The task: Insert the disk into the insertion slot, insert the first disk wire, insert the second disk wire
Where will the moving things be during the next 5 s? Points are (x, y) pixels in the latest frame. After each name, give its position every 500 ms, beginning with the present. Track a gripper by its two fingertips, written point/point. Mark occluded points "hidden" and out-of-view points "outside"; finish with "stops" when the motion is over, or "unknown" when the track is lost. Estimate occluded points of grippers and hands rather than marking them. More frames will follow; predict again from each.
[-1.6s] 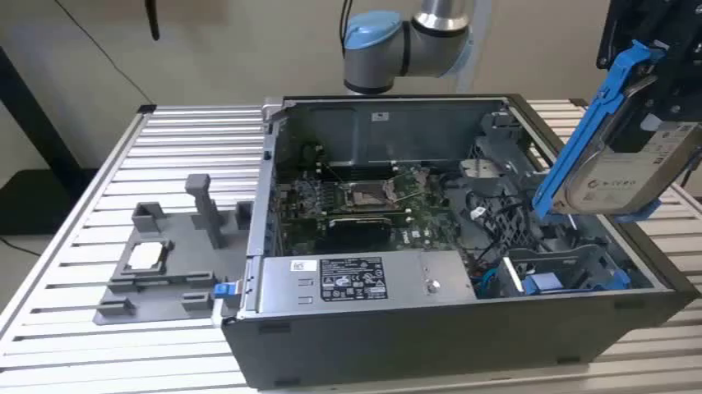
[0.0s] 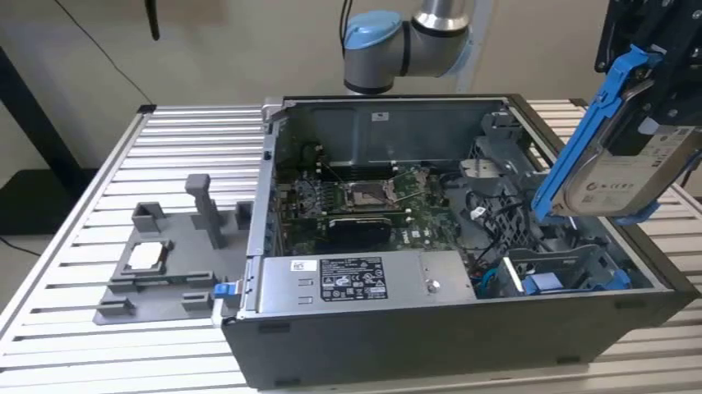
hard disk in blue caddy: (637, 147) (634, 152) (631, 157) (628, 162) (624, 167) (620, 173) (615, 180) (609, 190) (604, 197) (601, 202) (597, 208)
gripper: (602, 135)/(619, 152) (598, 143)/(615, 159) (596, 149)/(612, 166) (595, 151)/(611, 168) (593, 154)/(609, 171) (589, 163)/(604, 179) (584, 171)/(599, 187) (580, 178)/(594, 195) (575, 186)/(589, 203) (571, 192)/(584, 209) (568, 197)/(582, 213)

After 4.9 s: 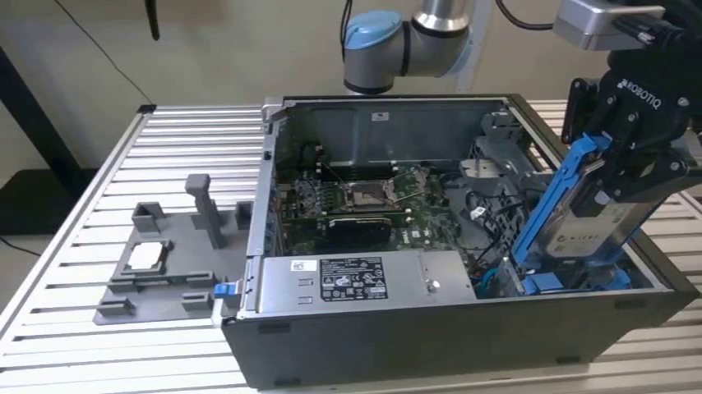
hard disk in blue caddy: (598, 207) (595, 211) (592, 216) (590, 221) (587, 225) (583, 231) (580, 236) (577, 241) (575, 244) (573, 248) (569, 256)
gripper: (569, 196)/(582, 213) (566, 201)/(579, 218) (564, 204)/(577, 221) (561, 209)/(574, 226) (558, 215)/(570, 232) (554, 221)/(565, 238) (550, 227)/(561, 244) (547, 233)/(558, 250) (544, 237)/(555, 254) stops

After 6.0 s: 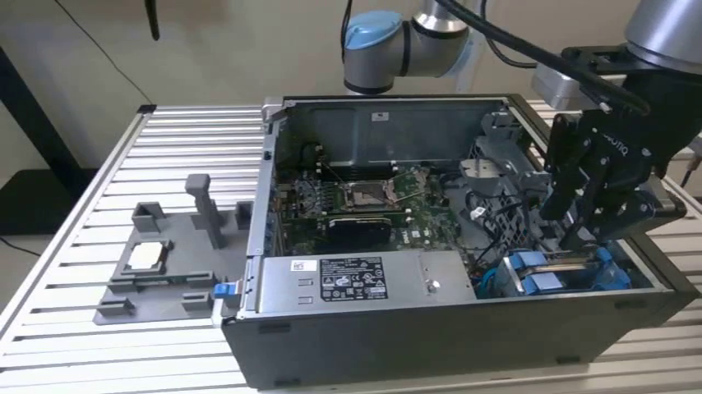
gripper: (548, 219)/(567, 246) (554, 210)/(573, 237) (565, 207)/(585, 234) (573, 202)/(594, 228) (577, 198)/(598, 224) (577, 192)/(597, 217) (573, 191)/(594, 215) (573, 191)/(595, 216) (572, 194)/(594, 218) (574, 198)/(590, 216) (573, 197)/(588, 216)

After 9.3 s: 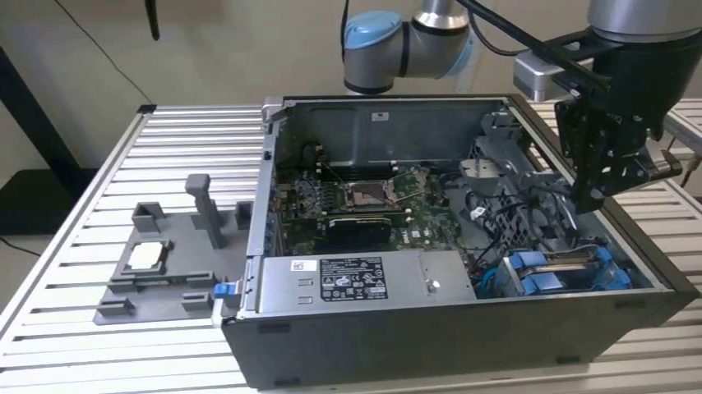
gripper: (581, 202)/(586, 208) (581, 206)/(586, 212) (583, 212)/(588, 218) (585, 219)/(591, 225) (588, 223)/(594, 230) (586, 226)/(592, 233) (586, 228)/(591, 234) (584, 228)/(590, 235) (580, 228)/(586, 235) (580, 228)/(585, 235) (575, 229)/(580, 235)

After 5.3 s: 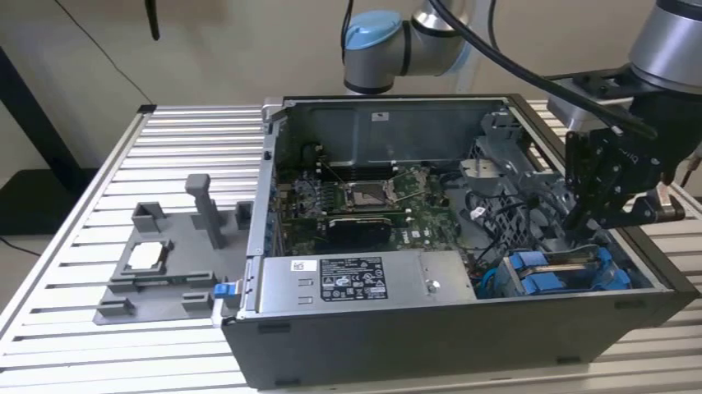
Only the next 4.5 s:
gripper: (573, 230)/(578, 236) (575, 232)/(580, 238) (578, 235)/(583, 242) (580, 240)/(585, 247) (582, 242)/(587, 248) (582, 242)/(587, 249) (580, 243)/(585, 250) stops

